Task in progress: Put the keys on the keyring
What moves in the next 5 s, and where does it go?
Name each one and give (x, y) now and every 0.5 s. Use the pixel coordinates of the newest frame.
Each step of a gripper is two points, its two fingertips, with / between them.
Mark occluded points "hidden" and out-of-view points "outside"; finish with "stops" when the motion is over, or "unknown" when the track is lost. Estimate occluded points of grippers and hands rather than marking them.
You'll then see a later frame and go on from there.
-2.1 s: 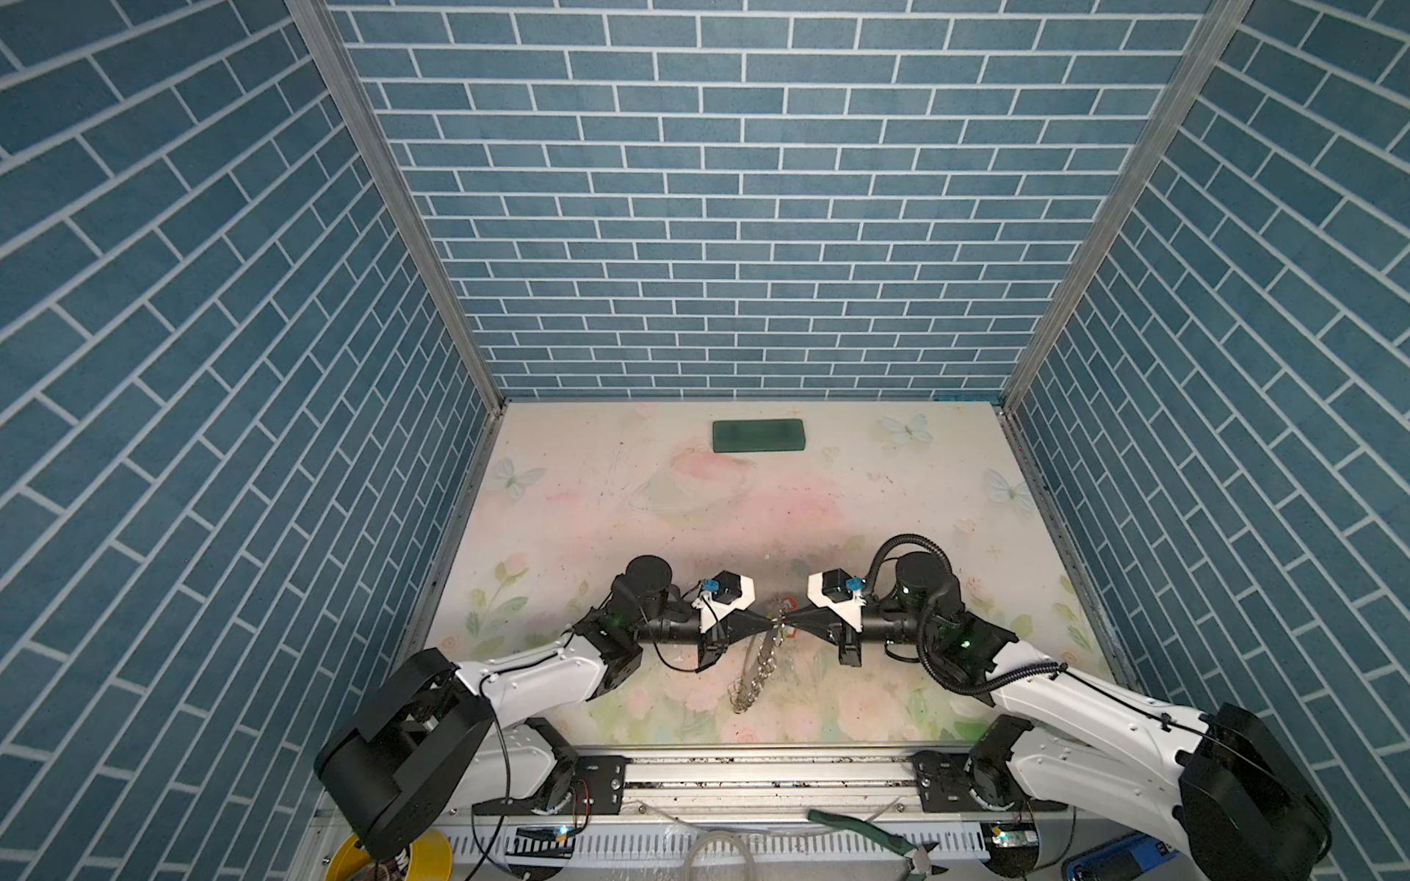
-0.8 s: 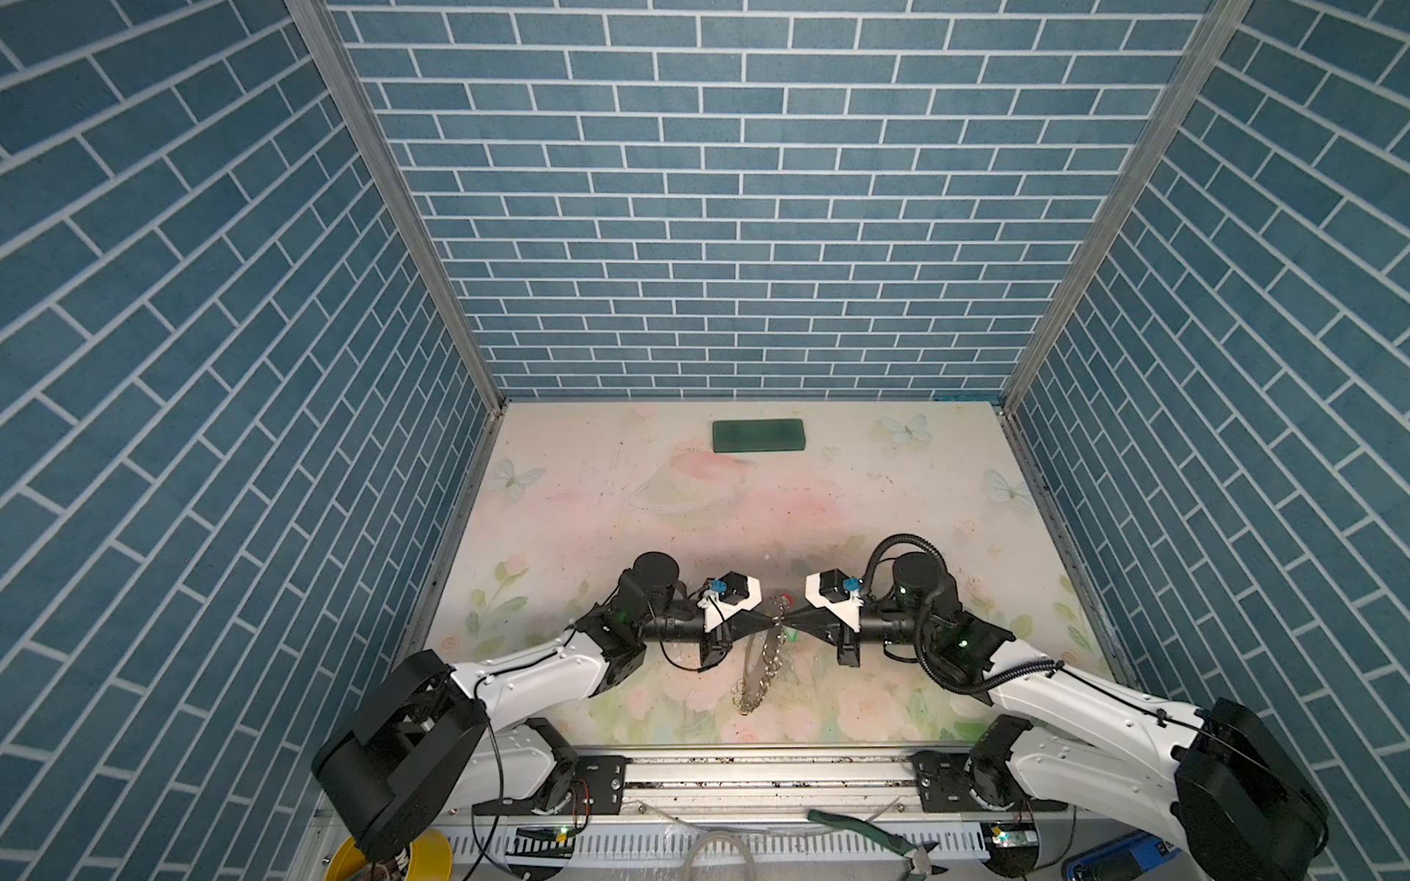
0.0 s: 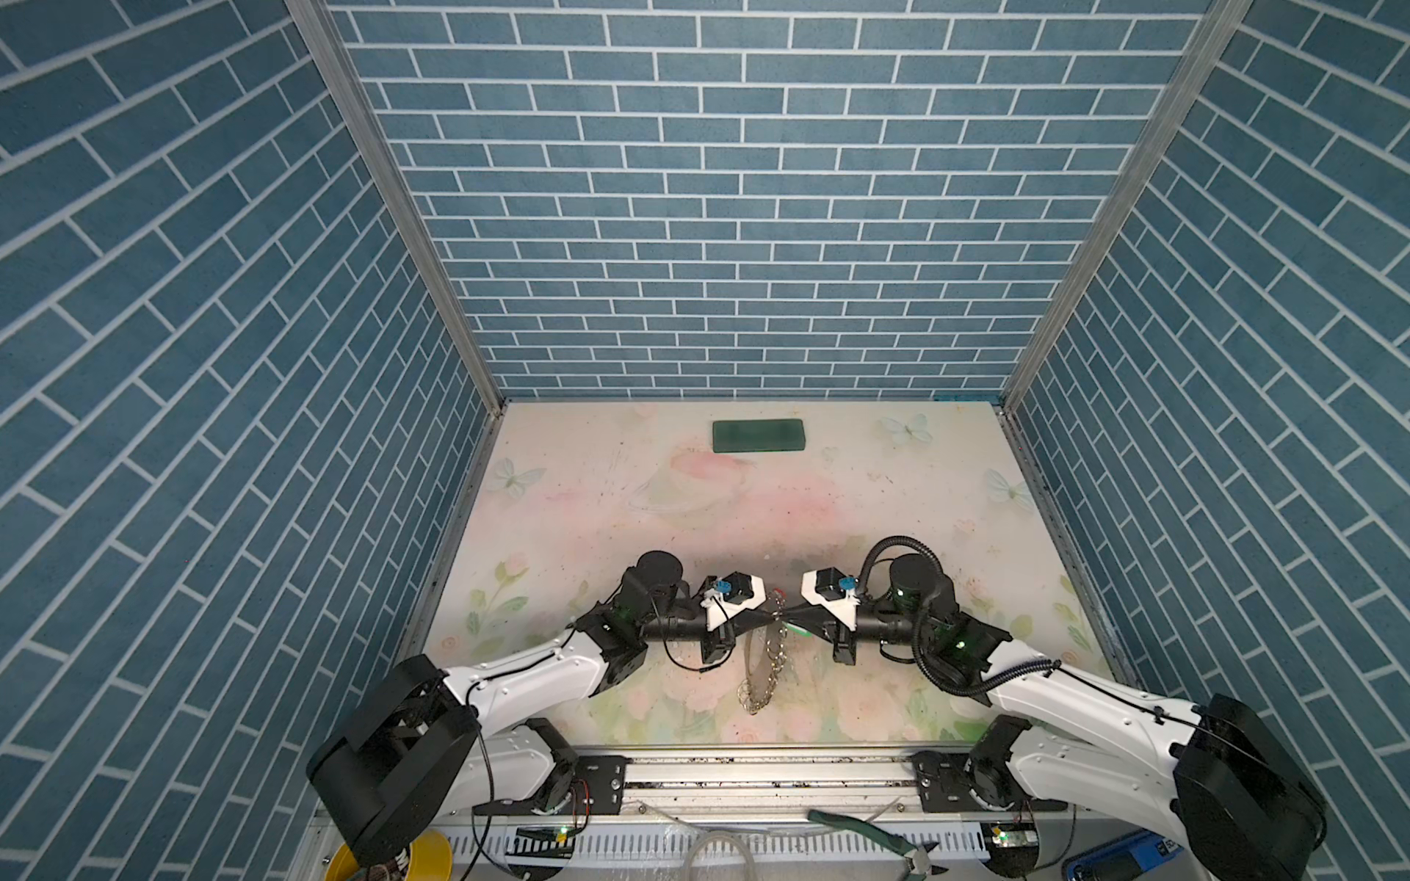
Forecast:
key with red tag: (778, 599) (778, 599) (779, 601) (795, 630) (788, 631) (792, 645) (793, 635) (791, 622) (786, 615) (779, 611) (771, 608)

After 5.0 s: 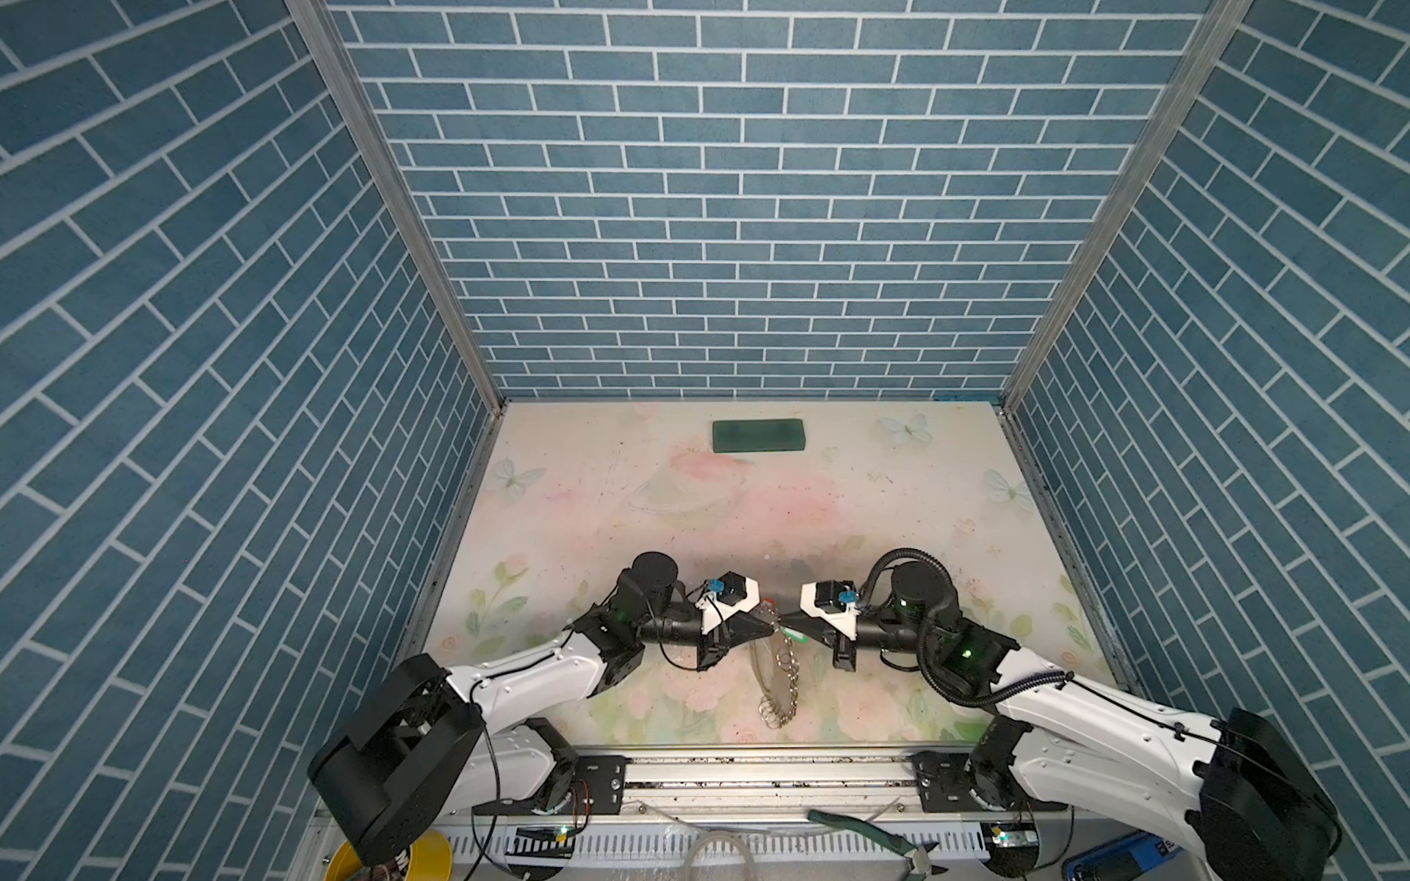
key with red tag: (771, 608) (767, 610) (767, 610) (800, 653) (793, 637) (791, 632) (789, 629) stops

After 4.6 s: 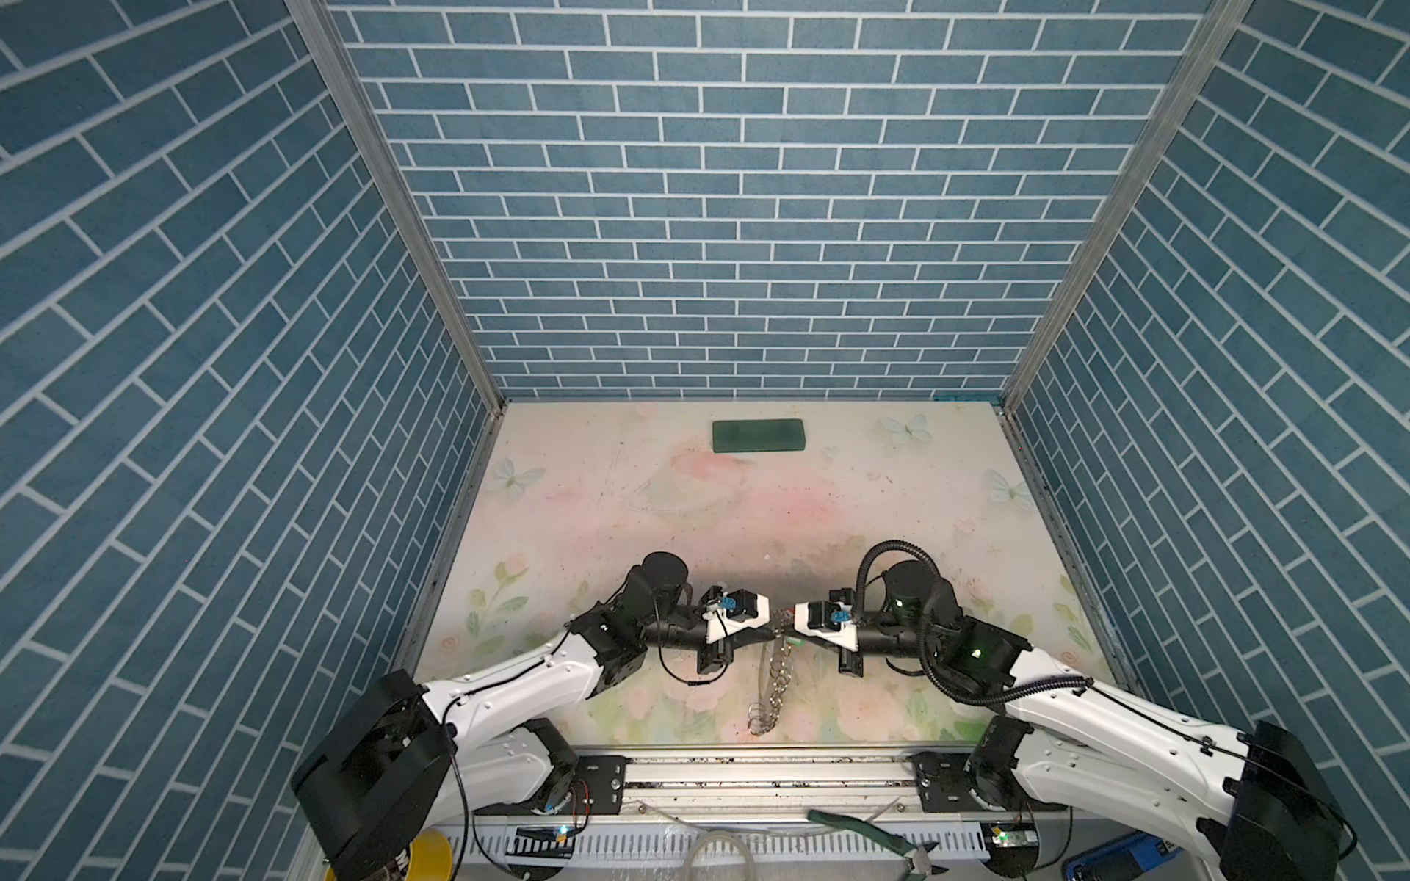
key with red tag: (784, 621) (784, 620) (783, 620) (784, 621) (791, 632) (798, 643) (800, 645) (800, 647) (791, 630) stops

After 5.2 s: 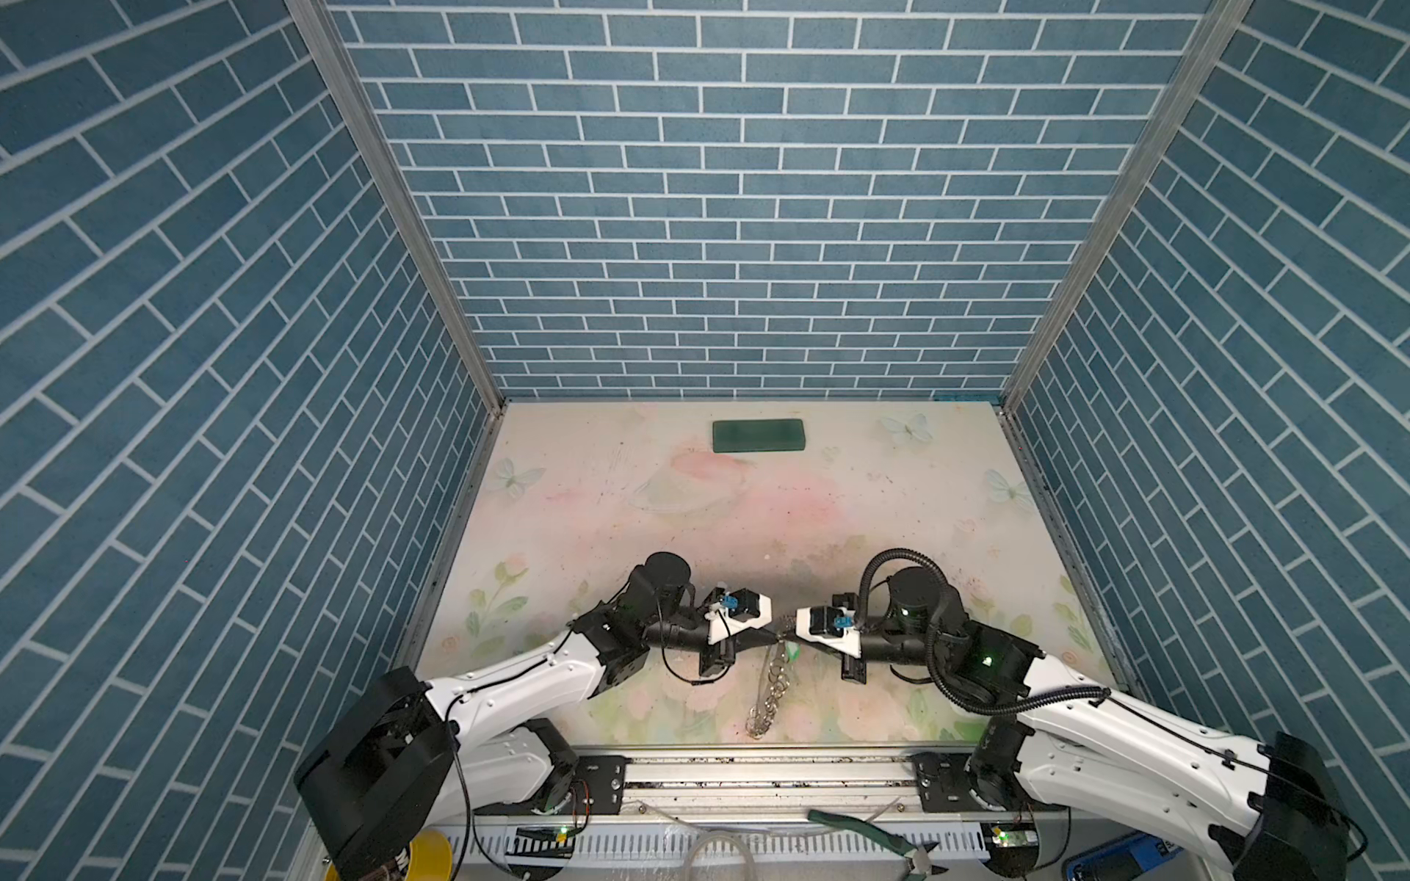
metal keyring plate with rings: (771, 676) (772, 676) (773, 676) (771, 681) (773, 674) (773, 667) (780, 652) (774, 658) (773, 650) (775, 643) (775, 637)
key with green tag: (791, 648) (790, 645) (789, 643) (791, 632) (789, 619) (780, 626) (782, 626) (784, 623) (786, 621) (786, 612) (784, 605)
key with red tag: (786, 626) (783, 624) (780, 623) (804, 650) (793, 630) (771, 610) (765, 592) (777, 605) (782, 597) (782, 587) (774, 581)
robot's left gripper: (777, 640)/(777, 641) (776, 640)/(777, 641) (776, 640)/(776, 640) (780, 649)/(780, 650) (776, 632)/(776, 633) (767, 622)/(767, 623) (771, 623)/(771, 624) (773, 627)/(773, 628) (775, 617)/(775, 618) (774, 612)/(775, 613) (772, 606)/(772, 607)
robot's right gripper: (785, 637)/(785, 637) (783, 635)/(783, 635) (783, 628)/(783, 628) (783, 622)/(783, 622) (794, 617)/(794, 617) (797, 614)/(797, 614) (789, 626)/(789, 626) (783, 621)/(783, 621) (782, 611)/(782, 611) (785, 603)/(785, 603) (786, 594)/(786, 594)

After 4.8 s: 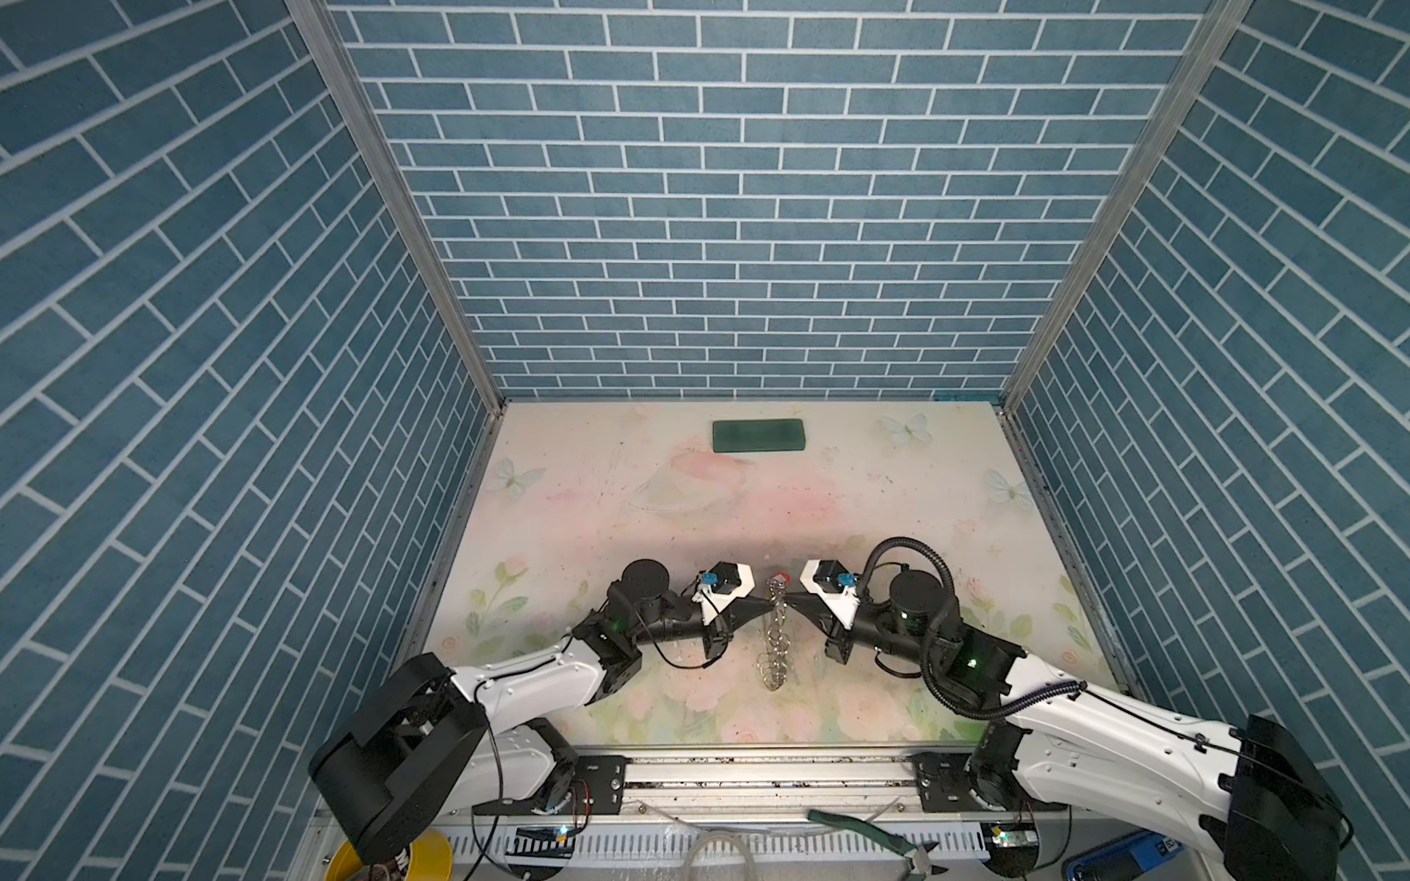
metal keyring plate with rings: (775, 639) (773, 635) (771, 631) stops
robot's left gripper: (773, 607)/(774, 608) (770, 605)/(770, 606) (768, 601)/(768, 602) (766, 594)/(766, 595) (767, 589)/(767, 590) (766, 585)/(767, 586) (765, 581)/(765, 582) (766, 575)/(767, 575) (772, 580)/(772, 581) stops

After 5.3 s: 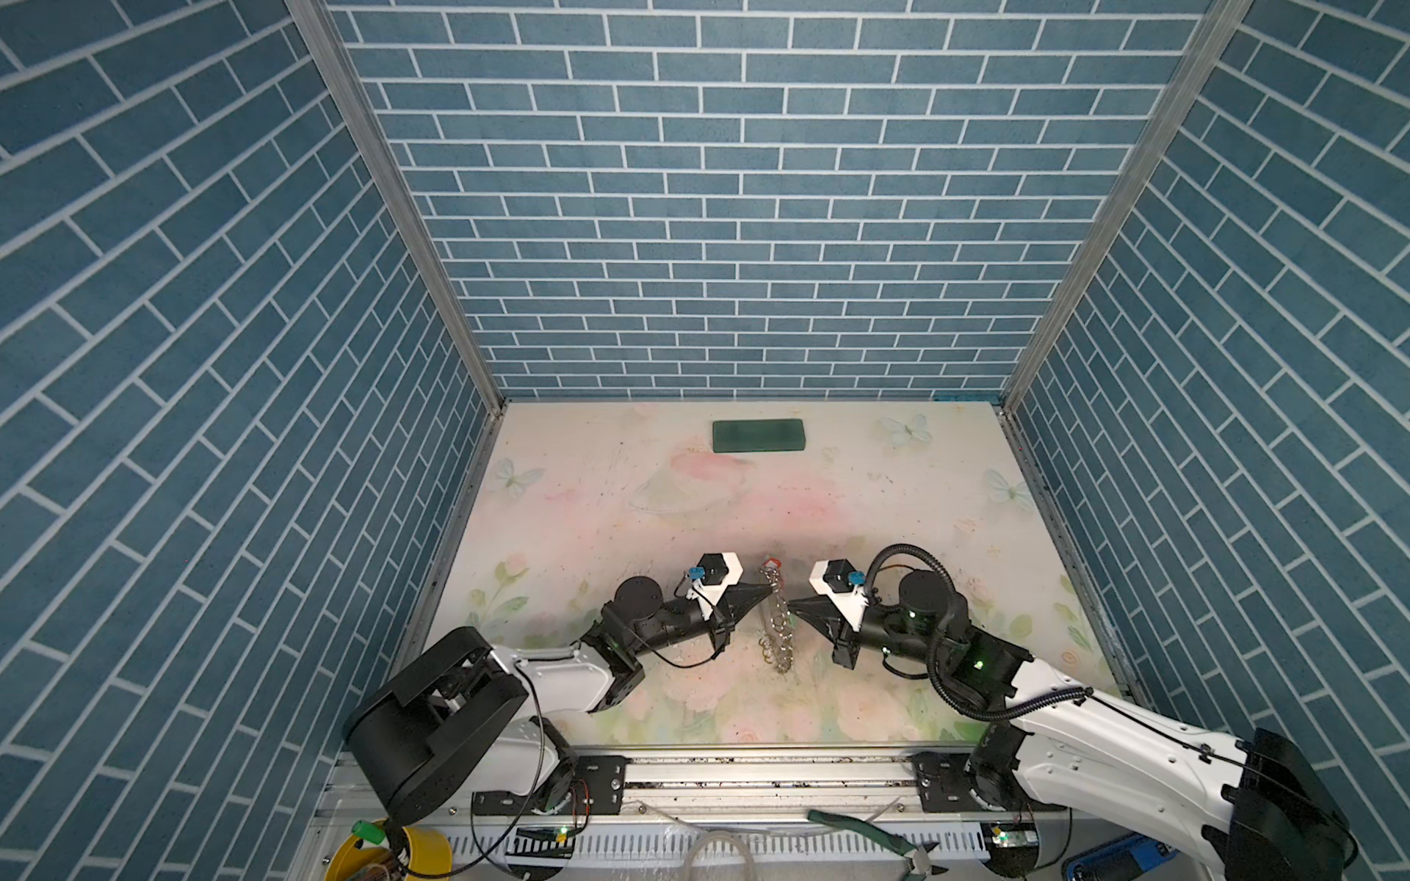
key with red tag: (771, 566) (783, 581) (793, 593) (799, 596) (797, 594) (791, 589) (784, 584) (783, 575) (786, 565) (787, 573) (791, 588)
robot's right gripper: (790, 605)/(790, 605) (800, 605)/(800, 605) (800, 614)/(800, 614) (799, 611)/(799, 611) (799, 610)/(799, 610) (797, 609)/(797, 609) (793, 609)/(793, 609) (783, 595)/(783, 594) (780, 602)/(784, 591) (806, 592)/(811, 582) (797, 616)/(799, 607)

